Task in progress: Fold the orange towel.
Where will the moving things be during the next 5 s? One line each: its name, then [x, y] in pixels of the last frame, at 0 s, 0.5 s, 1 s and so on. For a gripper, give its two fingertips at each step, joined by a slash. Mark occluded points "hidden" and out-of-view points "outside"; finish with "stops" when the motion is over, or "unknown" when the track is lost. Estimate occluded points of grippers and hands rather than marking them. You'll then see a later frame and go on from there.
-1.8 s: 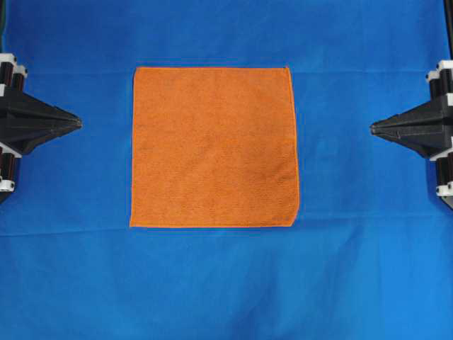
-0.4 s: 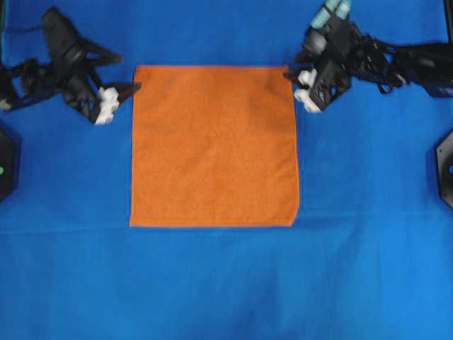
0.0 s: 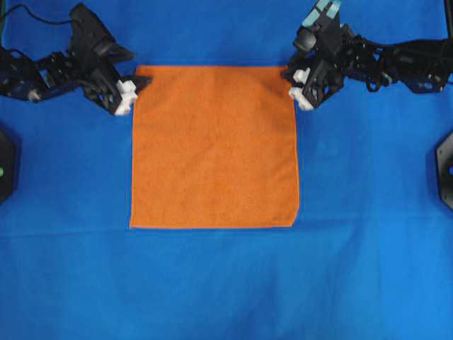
orange towel: [214, 147] [214, 145] [217, 138] [217, 144] [216, 161] [215, 176] stops
robot's left gripper: [134, 56]/[153, 82] [147, 68]/[149, 71] [147, 59]/[149, 61] [150, 67]/[151, 70] [156, 137]/[157, 141] [149, 206]/[149, 209] [150, 214]/[149, 217] [158, 195]/[154, 228] [152, 166]/[152, 198] [149, 143]/[152, 173] [144, 135]/[149, 164]
robot's right gripper: [279, 79]/[296, 54] [284, 71]/[290, 62] [287, 60]/[294, 50] [285, 66]/[291, 55] [286, 129]/[290, 117] [289, 189]/[291, 176] [290, 197]/[292, 184] [287, 211]/[295, 173] [287, 192]/[293, 152] [287, 159]/[298, 124] [287, 152]/[299, 119]

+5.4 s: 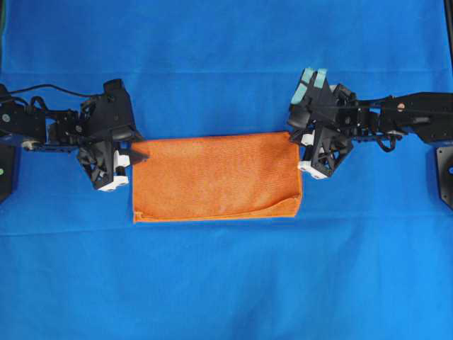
orange towel: [217, 178] [215, 179] [215, 161] [216, 144] [233, 142] [243, 133] [268, 132] [292, 135] [281, 138] [272, 141] [269, 140]
robot's left gripper: [143, 142]/[146, 158] [145, 149]/[146, 153] [140, 138]/[141, 142] [138, 136]/[138, 140] [172, 182]/[171, 186] [233, 211]/[231, 216] [268, 216]/[266, 220] [326, 216]/[325, 221] [296, 216]/[295, 220] [257, 212]/[256, 217] [261, 192]/[255, 238]
robot's right gripper: [289, 147]/[294, 132] [287, 150]/[291, 138] [292, 134]/[296, 120] [296, 129]/[300, 114] [291, 77]/[297, 63] [250, 40]/[256, 25] [257, 36]/[263, 21] [305, 39]/[312, 24] [281, 51]/[287, 37] [247, 56]/[252, 42] [242, 70]/[254, 29]

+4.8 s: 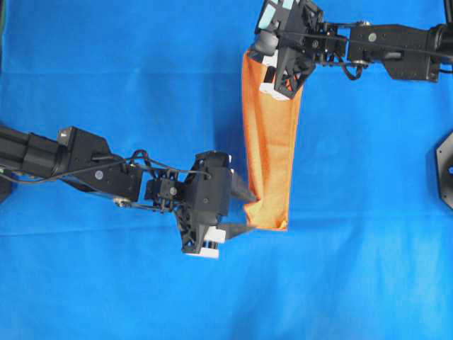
orange towel: [270, 140] [268, 141] [253, 149] [253, 150] [253, 150] [253, 150] [253, 150] [253, 148] stops
robot's left gripper: [259, 202]/[255, 229] [259, 192]/[252, 237] [224, 169]/[216, 219] [188, 122]/[187, 171] [167, 117]/[166, 165] [190, 93]/[195, 140] [211, 46]/[226, 83] [223, 52]/[237, 83] [230, 69]/[232, 73] [230, 61]/[231, 65] [233, 67]/[234, 70]
robot's right gripper: [245, 61]/[253, 38] [234, 71]/[245, 31] [255, 97]/[263, 53] [317, 135]/[324, 91] [334, 146]/[338, 101] [323, 105]/[337, 65] [296, 83]/[313, 50] [288, 89]/[302, 62] [292, 81]/[297, 71] [292, 70]/[298, 59] [295, 74]/[301, 62]

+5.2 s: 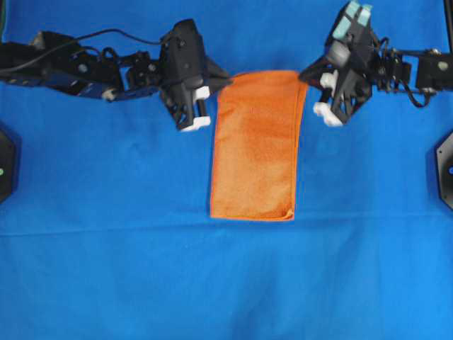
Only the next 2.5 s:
orange towel: [256, 147] [254, 171] [254, 177] stops
robot's left gripper: [232, 78]/[233, 82] [224, 143]/[223, 148] [221, 188]/[220, 192] [224, 188]/[223, 199] [221, 176]/[217, 205] [173, 159]/[168, 192]
robot's right gripper: [298, 82]/[304, 70] [298, 144]/[301, 131] [292, 186]/[295, 173] [289, 191]/[292, 177] [287, 211]/[293, 172] [329, 184]/[334, 140]

